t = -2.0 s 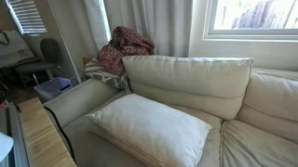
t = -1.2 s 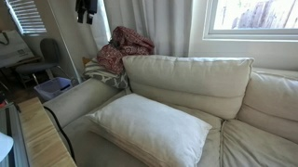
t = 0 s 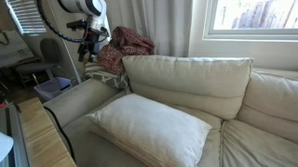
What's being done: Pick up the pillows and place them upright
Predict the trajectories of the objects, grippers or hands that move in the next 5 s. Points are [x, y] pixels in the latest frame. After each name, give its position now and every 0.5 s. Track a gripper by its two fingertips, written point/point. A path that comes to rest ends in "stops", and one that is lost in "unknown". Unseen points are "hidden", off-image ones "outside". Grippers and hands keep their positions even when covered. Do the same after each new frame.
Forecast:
cream pillow: [152, 128] [152, 128] [152, 128] [152, 128] [152, 128] [152, 129] [152, 129] [153, 128] [153, 124] [149, 111] [145, 103]
gripper: [91, 62]/[82, 61] [98, 83]/[88, 84] [101, 84]/[92, 85] [112, 93]/[102, 94] [119, 103]/[110, 104] [119, 104]/[111, 106] [120, 108]/[114, 110] [120, 105]/[118, 106] [124, 92]/[123, 92] [124, 72]/[124, 71] [120, 55]/[120, 55]

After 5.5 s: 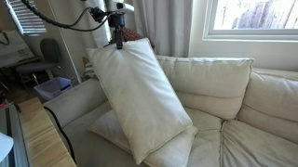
cream pillow: [141, 96] [139, 79] [137, 65] [138, 66] [139, 67] [140, 68] [141, 69] [142, 72] stops
gripper: [121, 54]/[121, 54] [125, 36]/[125, 36] [125, 29]/[126, 28] [125, 27]/[125, 26] [129, 32]/[129, 30] [130, 39]/[131, 38] [131, 39]/[133, 35] [130, 40]/[134, 32] [118, 47]/[119, 41] [117, 49]/[118, 43] [102, 71]/[100, 65]

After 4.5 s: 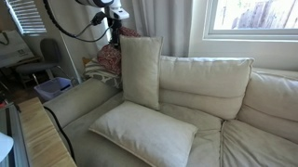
gripper: [117, 48]/[118, 42] [103, 69]/[101, 63] [97, 87]/[92, 81] [97, 88]/[92, 82] [102, 104]/[95, 99] [108, 109]/[101, 104] [114, 110]/[107, 107] [116, 112]/[109, 110] [118, 116]/[113, 115] [115, 115]/[115, 114] [115, 110]/[115, 110]

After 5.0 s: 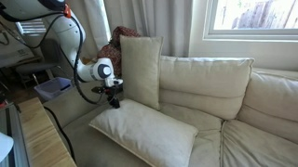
cream pillow: [148, 133] [147, 130] [149, 121] [148, 110] [147, 100] [151, 93] [162, 86] [168, 78] [175, 78] [180, 79] [180, 82]
gripper: [115, 110]/[115, 110] [114, 101]/[114, 101] [123, 86]/[123, 86] [132, 67]/[132, 67] [139, 50]/[139, 50] [140, 52]/[140, 52] [163, 44]/[163, 44] [168, 36]/[168, 36] [180, 34]/[180, 34] [179, 42]/[179, 40] [179, 41]/[178, 33]

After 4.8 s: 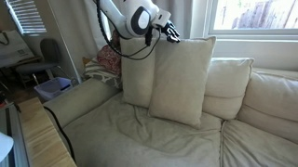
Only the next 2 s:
gripper: [178, 42]/[177, 36] [176, 42]/[174, 32] [162, 34]/[157, 26] [141, 32]/[133, 25] [129, 27]/[119, 23]

